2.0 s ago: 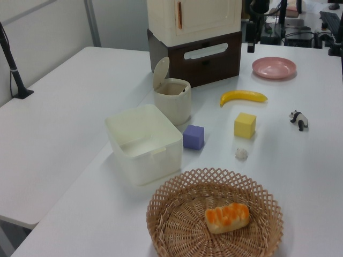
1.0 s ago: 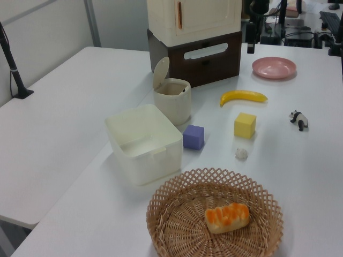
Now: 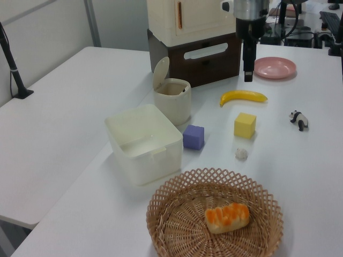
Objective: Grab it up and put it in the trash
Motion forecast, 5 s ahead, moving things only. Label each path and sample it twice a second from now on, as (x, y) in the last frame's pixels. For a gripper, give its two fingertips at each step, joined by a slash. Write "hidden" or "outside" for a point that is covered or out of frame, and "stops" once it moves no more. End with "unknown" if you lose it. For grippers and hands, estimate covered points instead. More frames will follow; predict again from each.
crumpled white paper ball: (241, 154) (241, 154) (241, 154) (241, 154) (241, 154) (242, 155) (242, 154) (243, 149) (244, 141) (249, 116) (255, 88)
gripper: (249, 67)/(248, 81) (249, 82)/(248, 97) (237, 113)/(236, 128) (239, 135)/(240, 152) (240, 143)/(240, 160) (238, 152)/(238, 161) (237, 152)/(237, 159) (237, 153)/(237, 157) (237, 145)/(238, 150) (239, 120)/(239, 124) (249, 83)/(250, 86)

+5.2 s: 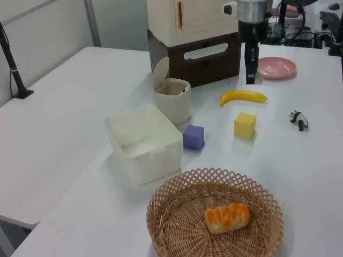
crumpled white paper ball: (257, 78) (256, 74) (256, 64) (256, 61) (240, 64) (221, 68) (201, 74) (184, 81) (175, 87) hidden hidden
gripper: (250, 79)/(250, 83) (249, 76)/(249, 80) (250, 65)/(249, 69) (251, 62)/(250, 65) (238, 65)/(236, 69) (215, 67)/(213, 70) (199, 75)/(196, 78) (181, 77)/(177, 81) (173, 84)/(169, 88) (175, 80)/(165, 90) (177, 78)/(165, 89)

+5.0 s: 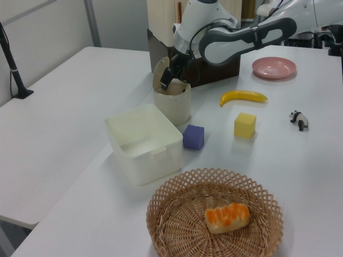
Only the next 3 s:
gripper: (177, 78)/(165, 89) (177, 59)/(164, 69) (203, 43)/(190, 53) (230, 51)/(220, 62) (251, 53)/(244, 66) (255, 53)/(249, 66) (256, 51)/(250, 64)

